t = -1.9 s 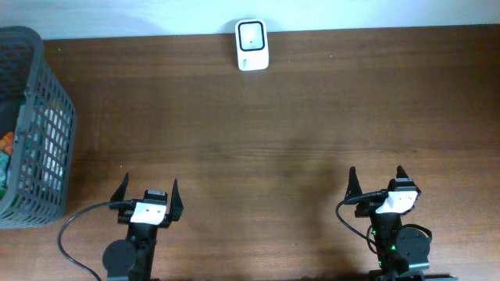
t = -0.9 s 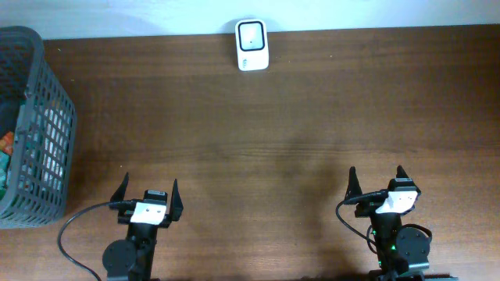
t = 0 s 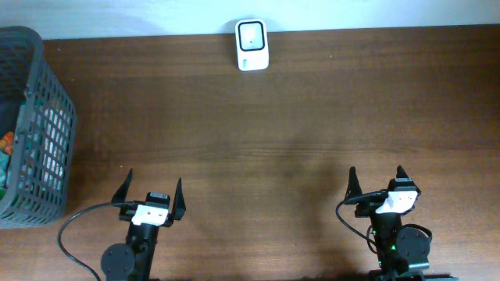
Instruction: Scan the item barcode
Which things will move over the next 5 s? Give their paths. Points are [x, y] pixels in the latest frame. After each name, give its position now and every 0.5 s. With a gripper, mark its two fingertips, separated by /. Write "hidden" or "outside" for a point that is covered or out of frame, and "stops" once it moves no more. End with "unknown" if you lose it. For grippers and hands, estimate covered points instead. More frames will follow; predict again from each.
white tube with gold cap: [52, 144] hidden hidden hidden [52, 144] [52, 144] [52, 144] [52, 144] [49, 144] hidden [195, 109]
robot's left gripper: [134, 169]/[178, 179] [129, 140]/[176, 154] [147, 77]/[185, 94] [92, 46]/[138, 48] outside/[24, 49] outside [11, 139]/[37, 126] [35, 143]/[55, 134] [46, 141]/[55, 138] outside [168, 74]/[169, 74]

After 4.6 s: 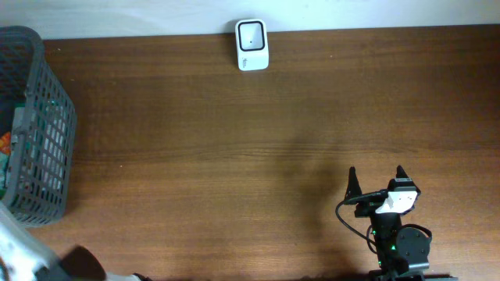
white tube with gold cap: hidden [195, 109] [221, 138] [227, 144] [227, 144] [227, 144] [227, 144] [227, 144] [227, 144] [227, 144] [233, 144]
large green and white packet: [41, 147] [41, 147] [41, 147] hidden [41, 147] [41, 147] [39, 148] [35, 150] [6, 82] [131, 117] [195, 143]
robot's left gripper: outside [198, 98]/[198, 98] [226, 134]/[233, 134] [181, 46]/[217, 43] outside outside/[11, 135] [15, 163]/[40, 148] [35, 157]/[36, 156] outside [155, 96]/[156, 95] [196, 141]/[196, 141]

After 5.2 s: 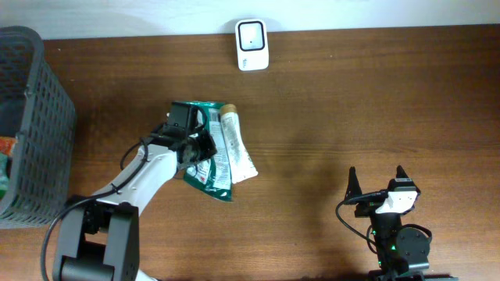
small jar with green lid: [2, 193] [2, 193] [2, 193] hidden hidden hidden hidden hidden [216, 45] [246, 78] [276, 112]
robot's left gripper: [206, 149]/[211, 147] [155, 91]/[192, 86] outside outside outside/[18, 196] [7, 194]/[30, 171] [17, 194]/[36, 176] outside [202, 23]/[227, 27] [280, 111]/[299, 120] [295, 125]/[323, 141]

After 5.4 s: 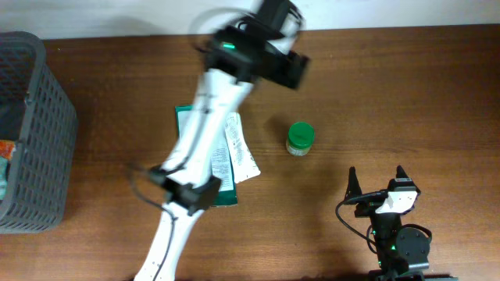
small orange pack: [5, 149] [5, 149] [5, 149] [5, 149] [5, 149] hidden hidden hidden hidden hidden [270, 147]
robot's left gripper: [267, 45]/[304, 60] outside/[15, 11] outside/[0, 110] outside/[11, 123] outside/[13, 116] [14, 153]/[32, 140] [17, 156]/[29, 148] [25, 155]/[25, 155] [58, 29]/[58, 29] [264, 120]/[264, 120] [264, 135]/[292, 143]

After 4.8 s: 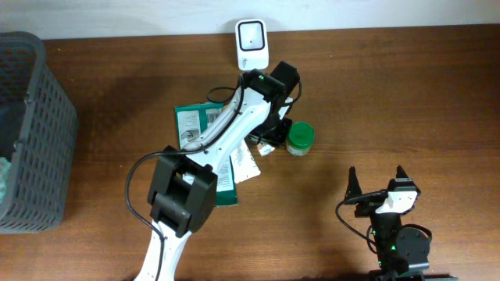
mint green soft packet: [2, 176] [2, 176] [2, 176] [2, 176] hidden hidden [48, 108] [196, 46] [327, 107] [345, 140] [345, 140]
robot's left gripper: [273, 139]/[280, 141] [182, 48]/[224, 50] outside outside/[5, 155] outside/[16, 176] [2, 188]/[2, 188] outside [232, 62]/[232, 62] [332, 115]/[332, 115] [318, 106]/[342, 132] [191, 47]/[231, 59]

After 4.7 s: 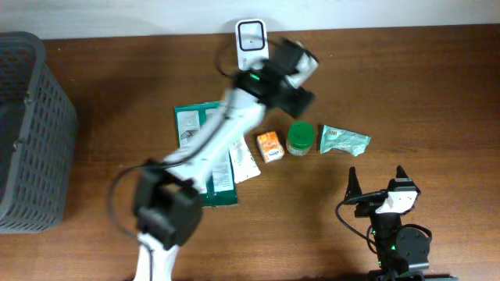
mint green soft packet: [345, 140] [345, 140] [345, 140] [345, 140] [345, 140] [345, 140] [344, 140] [344, 134] [356, 98] [298, 50] [262, 26]
robot's left gripper: [279, 74]/[308, 97] [152, 54]/[191, 58] [141, 57]/[179, 58] stops
robot's right gripper: [353, 169]/[394, 168] [353, 169]/[394, 168] [354, 169]/[393, 170] [354, 148]/[396, 145] [353, 149]/[359, 153] [345, 145]/[359, 151] [351, 138]/[369, 148] [347, 141]/[347, 142] [383, 77]/[383, 77] [315, 56]/[316, 56] [264, 8]/[265, 8]

